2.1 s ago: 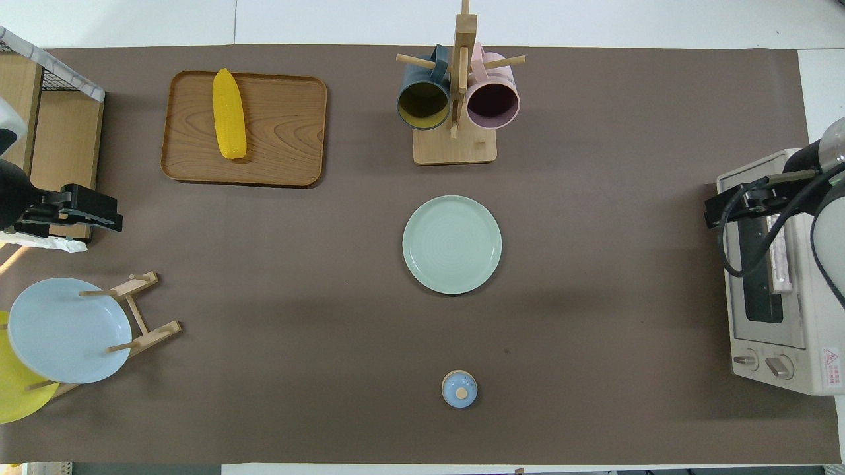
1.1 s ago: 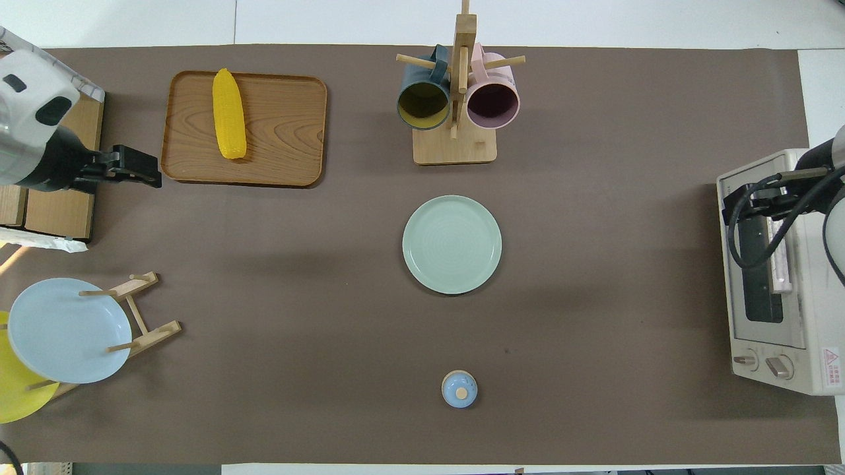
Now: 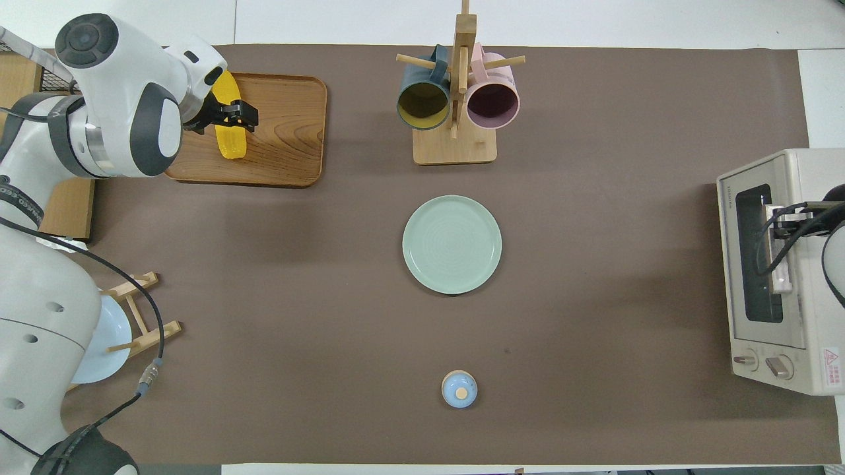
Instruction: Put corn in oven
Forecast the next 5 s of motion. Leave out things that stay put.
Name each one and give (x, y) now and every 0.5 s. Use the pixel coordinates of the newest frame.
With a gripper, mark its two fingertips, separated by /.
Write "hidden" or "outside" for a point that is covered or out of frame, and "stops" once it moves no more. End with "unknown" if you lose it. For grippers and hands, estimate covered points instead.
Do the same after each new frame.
yellow corn cob: (230, 113) (230, 113) (230, 113) (230, 113) (243, 118) (315, 159) (421, 230) (459, 259) stops
toaster oven door with window: (762, 252) (762, 252) (744, 252) (714, 255) (691, 258) stops
robot's left gripper: (248, 124)/(201, 127) (249, 121)/(204, 123) (248, 117)/(211, 118) (238, 117)/(212, 117) (245, 112)/(217, 116) (332, 158)/(301, 166) (440, 236)/(410, 243) (475, 260)/(447, 265) (476, 254)/(449, 259) (463, 235)/(417, 245) (354, 191)/(301, 204)
robot's right gripper: (781, 231)/(780, 231) (782, 236)/(781, 236) (743, 236)/(742, 236) (670, 236)/(669, 236) (642, 240)/(641, 240) (635, 242)/(634, 242) (633, 247)/(632, 247) (633, 246)/(632, 246) (658, 228)/(651, 228) (687, 223)/(636, 228) (654, 225)/(594, 230)

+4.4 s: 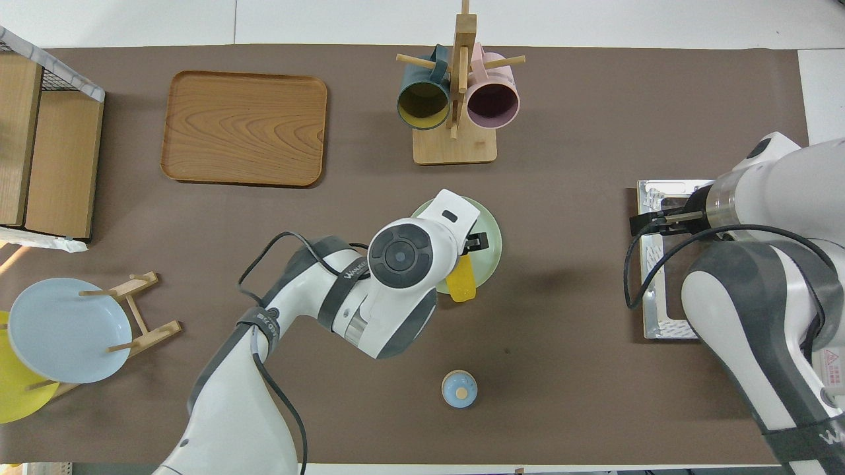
yellow corn cob: (456, 253) (456, 253) (456, 253) (456, 253) (456, 253) (456, 253) (481, 243) (542, 219) (637, 210) hidden hidden
pale green plate: (452, 244) (452, 244) (452, 244) (452, 244) (452, 244) (452, 244) (473, 242) (536, 219) (630, 210) hidden hidden
robot's left gripper: (470, 240)/(424, 249) (366, 195)/(314, 208) (235, 173)/(178, 186) (154, 217)/(86, 223) (150, 221)/(82, 227) (134, 211)/(65, 218) (141, 203)/(72, 208) (149, 202)/(82, 205) (150, 204)/(84, 206) (149, 204)/(83, 206) (144, 202)/(76, 205)
robot's right gripper: (683, 223)/(637, 227) (667, 226)/(608, 232) (504, 233)/(446, 233) (429, 249)/(383, 253) (414, 257)/(394, 259) (418, 263)/(405, 264) (425, 255)/(423, 255) (479, 223)/(478, 224) (582, 206)/(580, 206) (650, 228)/(648, 228) (693, 246)/(691, 246)

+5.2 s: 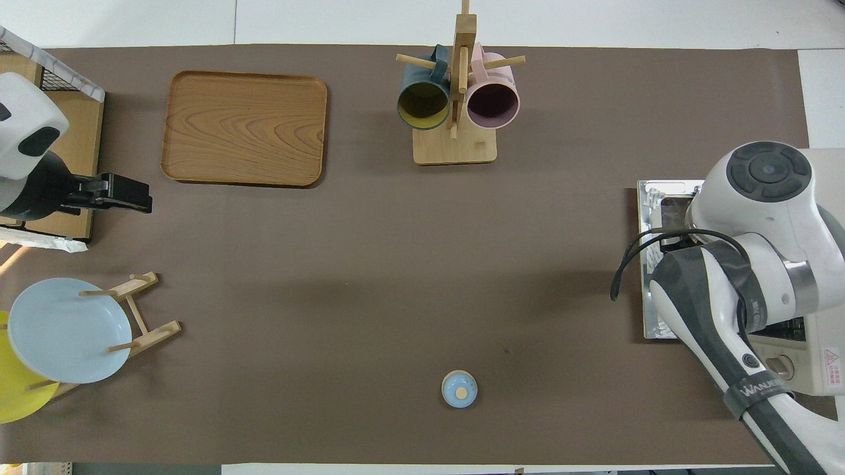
pale green plate: hidden hidden hidden hidden hidden (770, 260) (770, 260) (770, 260) hidden hidden (790, 260)
toaster oven door with window: (685, 259) (685, 259) (685, 259) (685, 259) (685, 259) (685, 259) (685, 259) (685, 259) (699, 255) (741, 251) (760, 252)
robot's right gripper: (696, 252)/(694, 252) (710, 256)/(708, 256) (715, 255)/(698, 256) (701, 241)/(690, 241) (623, 233)/(623, 233) (618, 251)/(617, 251) (625, 259)/(624, 259) (635, 259)/(635, 258) (659, 248)/(658, 248) (742, 242)/(742, 242) (786, 240)/(785, 240)

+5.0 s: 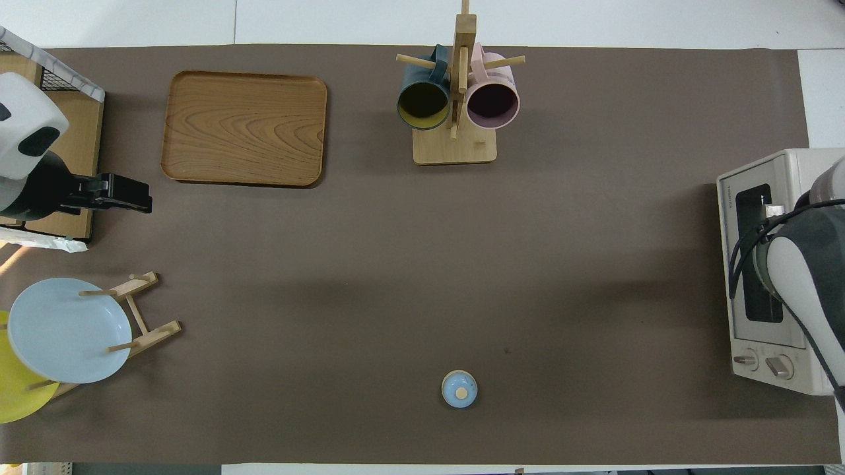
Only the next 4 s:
robot's right gripper: (784, 239)/(783, 239) (771, 229)/(762, 230) (767, 220)/(707, 228) (764, 222)/(692, 228) (777, 219)/(704, 223) (777, 218)/(704, 223) (795, 221)/(723, 222) (823, 225)/(749, 222) (826, 225)/(752, 222)

